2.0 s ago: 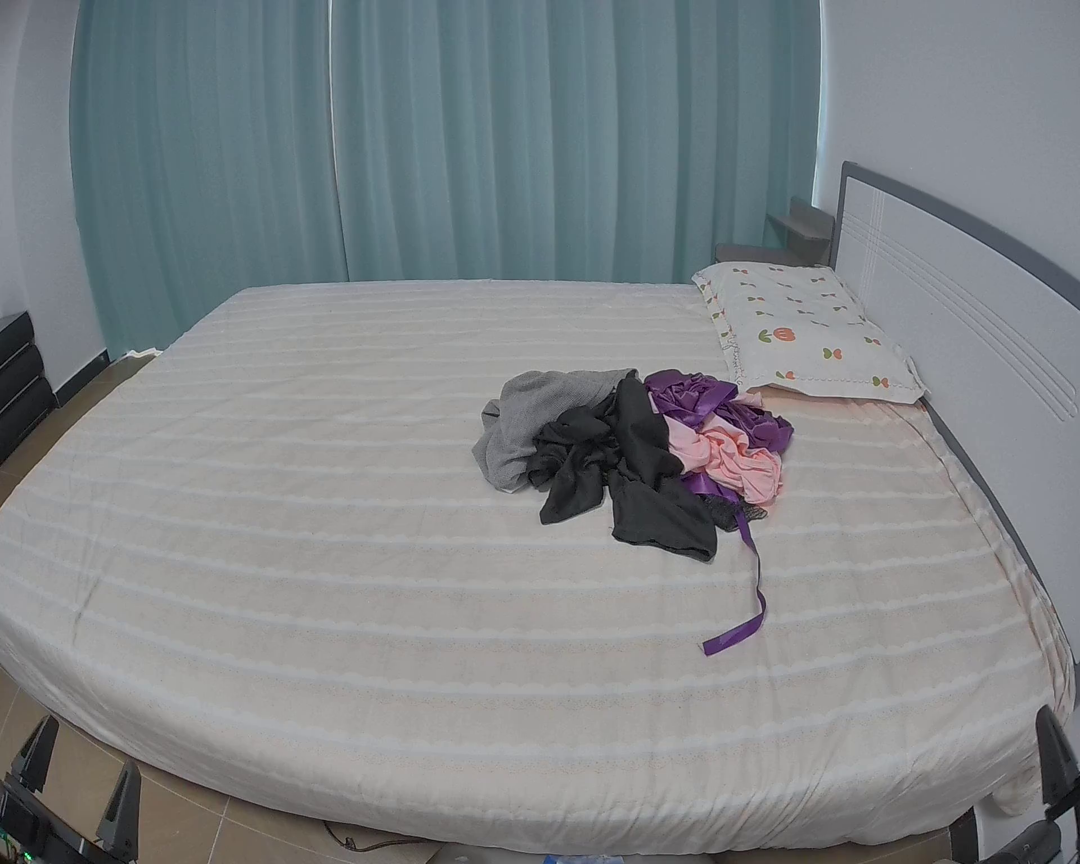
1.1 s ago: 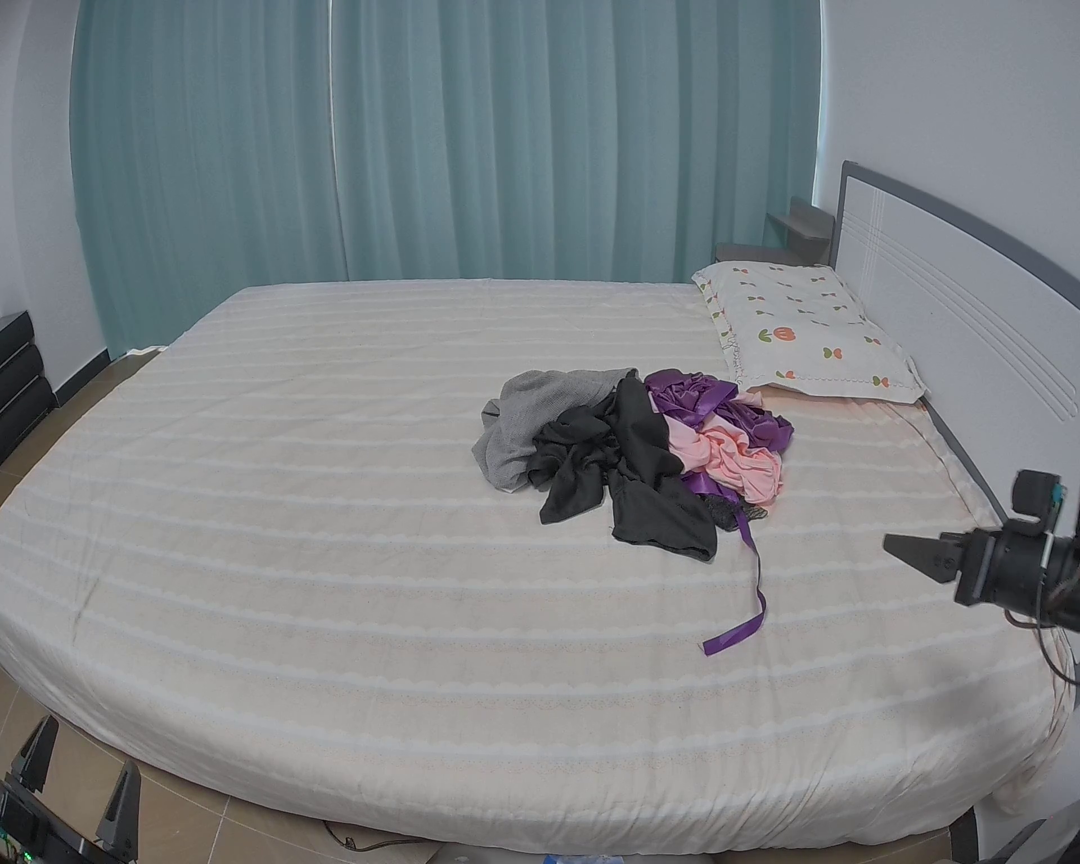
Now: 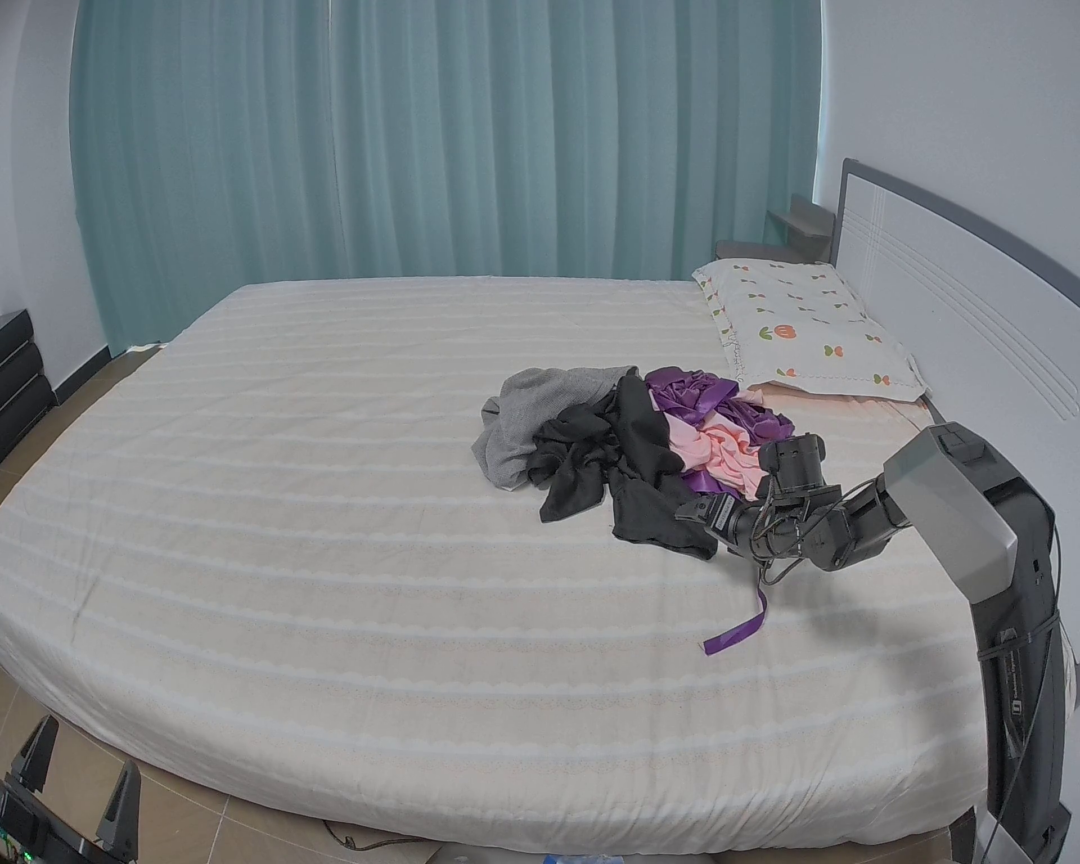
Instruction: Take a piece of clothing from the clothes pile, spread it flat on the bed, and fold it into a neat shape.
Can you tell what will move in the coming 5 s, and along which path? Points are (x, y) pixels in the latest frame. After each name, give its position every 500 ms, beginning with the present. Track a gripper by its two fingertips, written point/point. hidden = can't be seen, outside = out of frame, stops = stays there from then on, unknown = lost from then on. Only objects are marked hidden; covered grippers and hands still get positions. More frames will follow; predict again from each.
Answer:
black T-shirt: (624, 473) (624, 473) (624, 471) (629, 473) (634, 493) (654, 500) (673, 507) (688, 513) (688, 511) (687, 510) (694, 505)
robot's left gripper: (56, 720)/(133, 764) (56, 720)/(133, 764) (56, 720)/(133, 764) (56, 720)/(133, 764) (56, 720)/(133, 764) (57, 720)/(133, 765) (57, 720)/(132, 764) (42, 663)/(109, 709) (167, 639)/(244, 676) (321, 636)/(404, 661) (477, 596)/(558, 613)
robot's right gripper: (681, 518)/(731, 551) (665, 519)/(712, 553) (683, 537)/(688, 540) (696, 551)/(699, 554) (710, 558)/(713, 560) (769, 485)/(770, 488) (780, 442)/(781, 444) (780, 420)/(781, 422) (775, 420)/(777, 422) (769, 410)/(771, 412) (764, 404)/(765, 406)

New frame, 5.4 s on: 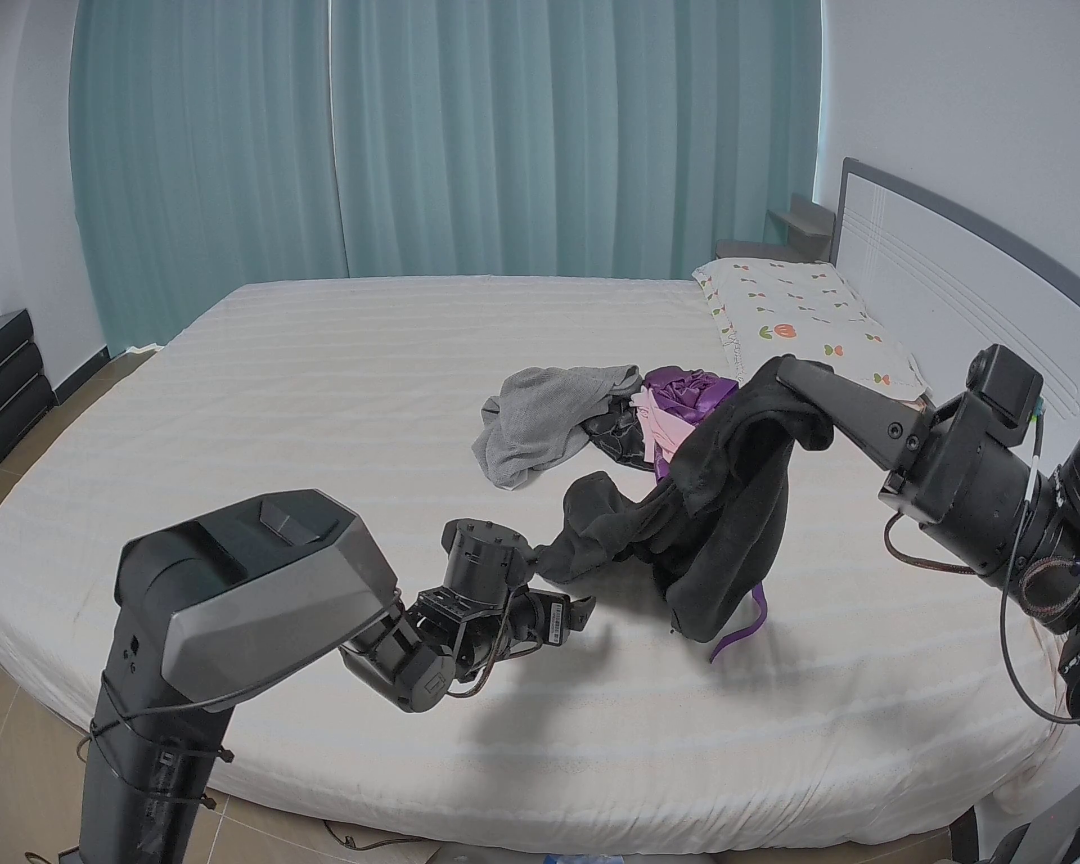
black T-shirt: (700, 501) (702, 499) (680, 523) (634, 511) (604, 577) (593, 605) (589, 599) (589, 592) (591, 589) (609, 592) (636, 594)
robot's left gripper: (510, 586)/(587, 600) (532, 574)/(558, 575) (494, 537)/(498, 536) (417, 434)/(422, 431) (395, 517)/(400, 514) (420, 603)/(424, 600) (420, 606)/(424, 603) (418, 601)/(423, 598) (420, 589)/(423, 585) (415, 579)/(419, 576) (414, 578)/(418, 574)
robot's right gripper: (785, 373)/(785, 375) (793, 370)/(793, 373) (783, 388)/(784, 391) (772, 315)/(774, 318) (738, 426)/(740, 429) (719, 520)/(721, 523) (712, 534)/(715, 537) (711, 536)/(714, 538) (712, 535)/(715, 538) (715, 532)/(718, 534) (722, 524)/(725, 526)

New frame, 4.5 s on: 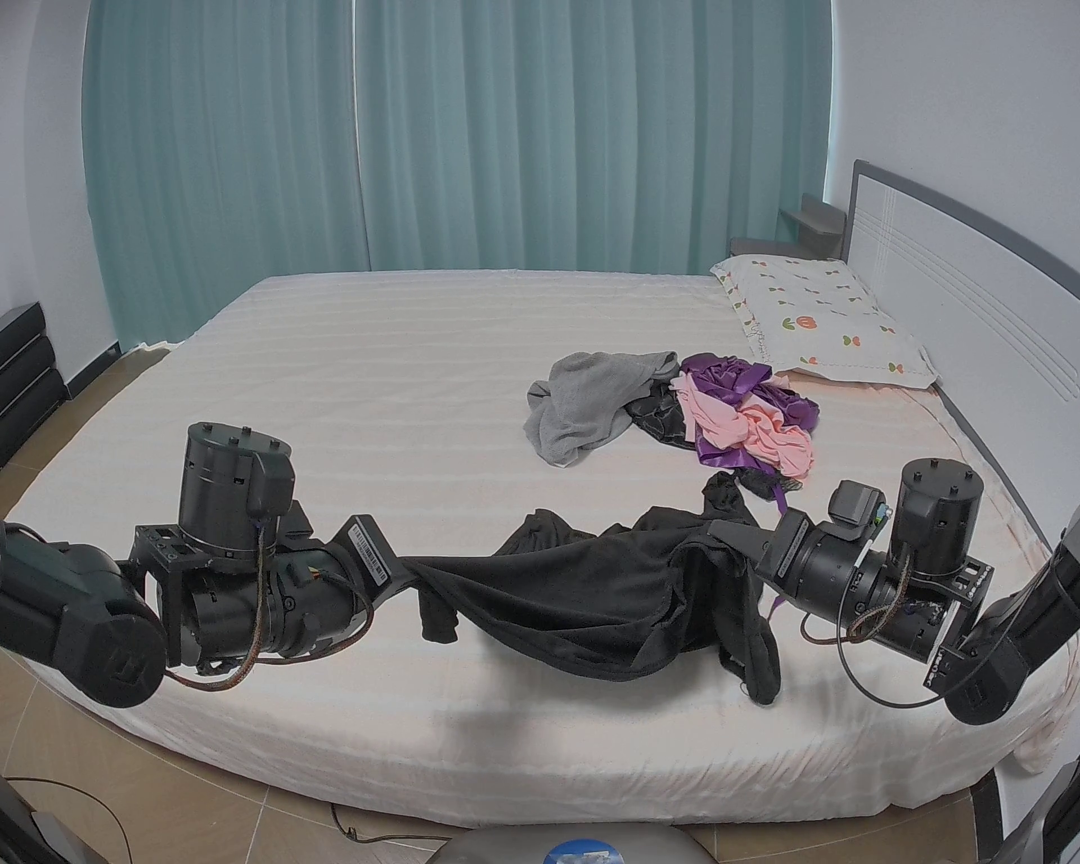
black T-shirt: (609, 592) (636, 594) (652, 593) (661, 592) (661, 593) (658, 596) (653, 589) (637, 538) (622, 500) (613, 518) (614, 574)
robot's left gripper: (415, 579)/(419, 576) (414, 578)/(418, 574) (413, 574)/(417, 570) (412, 574)/(416, 570) (405, 573)/(409, 569) (387, 579)/(391, 575) (365, 590)/(369, 586) (305, 530)/(309, 526) (304, 391)/(307, 385) (361, 360)/(365, 355) (403, 382)/(407, 378)
robot's right gripper: (715, 532)/(718, 534) (722, 524)/(725, 526) (727, 509)/(730, 512) (735, 498)/(738, 501) (742, 497)/(745, 500) (777, 510)/(779, 513) (817, 511)/(819, 514) (908, 421)/(909, 425) (959, 254)/(959, 260) (859, 243)/(861, 247) (803, 307)/(805, 311)

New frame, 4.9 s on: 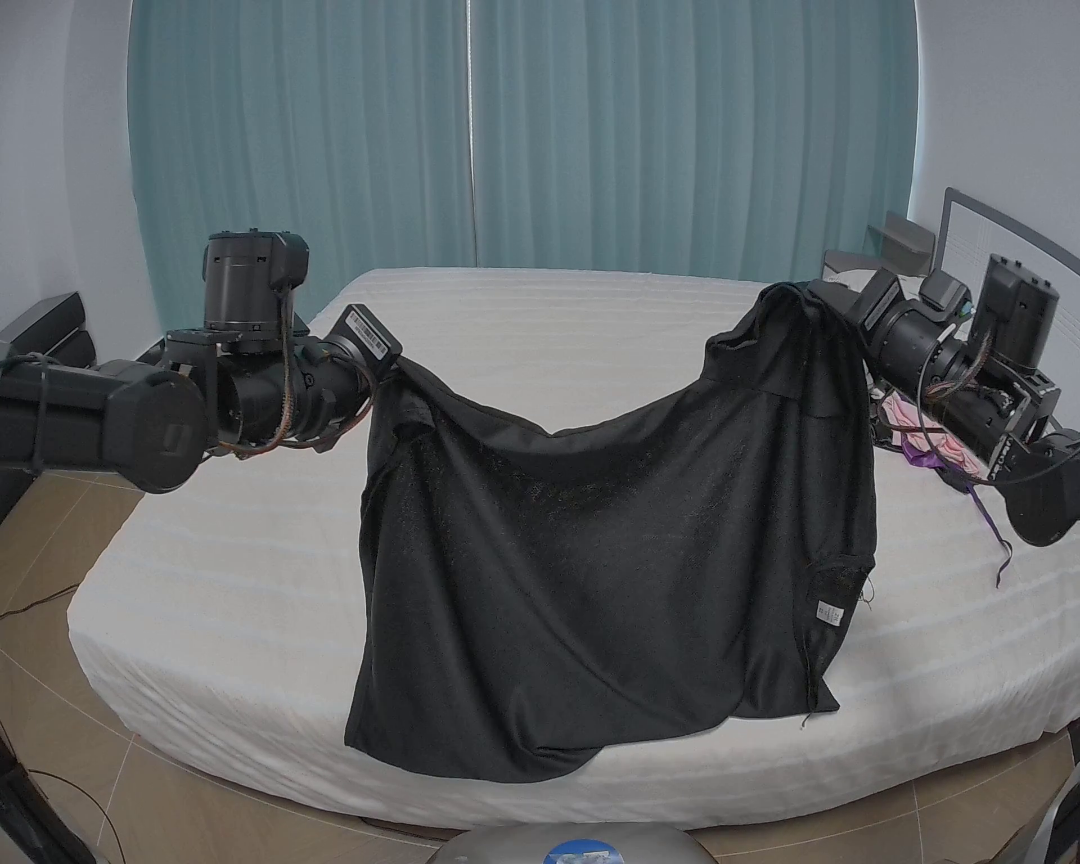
black T-shirt: (616, 564) (608, 614) (602, 656) stops
robot's left gripper: (396, 375)/(399, 370) (431, 433)/(434, 430) (414, 515)/(470, 457) (381, 575)/(436, 515) (335, 663)/(391, 600) (355, 635)/(408, 569) (371, 643)/(421, 580) (373, 673)/(419, 610) stops
robot's right gripper: (812, 295)/(815, 299) (765, 370)/(767, 373) (734, 429)/(775, 470) (768, 465)/(810, 510) (805, 537)/(843, 587) (794, 529)/(828, 581) (785, 551)/(822, 597) (782, 546)/(817, 589) (770, 535)/(808, 569) (767, 544)/(804, 573) (796, 531)/(798, 533)

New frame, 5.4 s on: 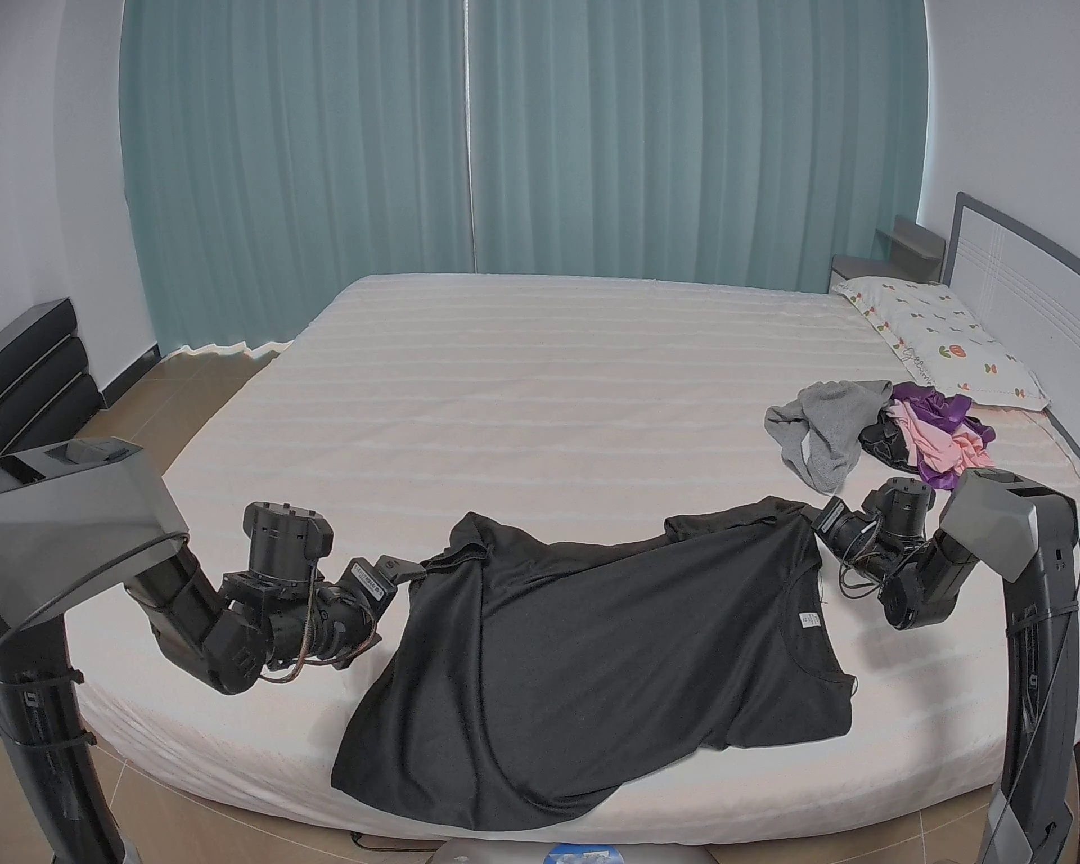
black T-shirt: (596, 653) (596, 653) (596, 653) (595, 649) (593, 631) (589, 615) (584, 610) (579, 606) (579, 606) (578, 603) (576, 589)
robot's left gripper: (379, 637)/(421, 574) (395, 586)/(443, 535) (405, 585)/(456, 538) (433, 567)/(438, 563) (410, 534)/(412, 531) (376, 493)/(379, 490) (374, 510)/(377, 506) (352, 550)/(395, 503) (318, 558)/(363, 505) (325, 662)/(375, 602) (334, 694)/(387, 641)
robot's right gripper: (807, 514)/(809, 516) (806, 526)/(808, 528) (804, 533)/(805, 535) (804, 531)/(806, 533) (806, 520)/(808, 522) (821, 434)/(822, 436) (805, 469)/(808, 472) (792, 487)/(827, 519) (813, 517)/(849, 553) (824, 609)/(861, 642) (820, 634)/(857, 666)

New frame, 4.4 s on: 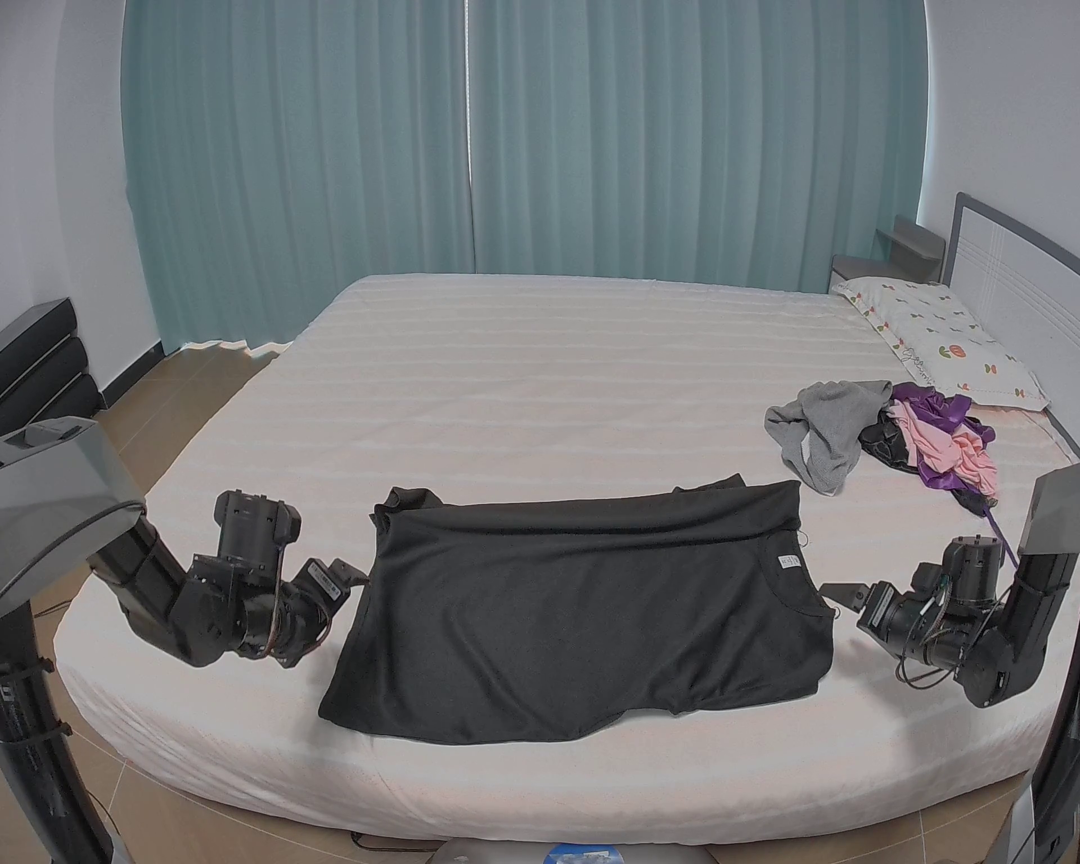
black T-shirt: (579, 606) (576, 591) (574, 577) (573, 577) (571, 574) (569, 569) (570, 553) stops
robot's left gripper: (317, 640)/(365, 581) (333, 692)/(385, 638) (336, 684)/(390, 636) (347, 668)/(366, 652) (343, 655)/(346, 652) (341, 631)/(343, 628) (342, 619)/(345, 616) (343, 626)/(346, 623) stops
robot's right gripper: (823, 591)/(860, 625) (821, 631)/(858, 663) (807, 637)/(845, 667) (793, 637)/(832, 665) (781, 618)/(812, 639) (795, 569)/(797, 571) (780, 505)/(783, 506) (757, 495)/(779, 516) (769, 501)/(796, 541) (739, 535)/(767, 575) (725, 555)/(757, 590)

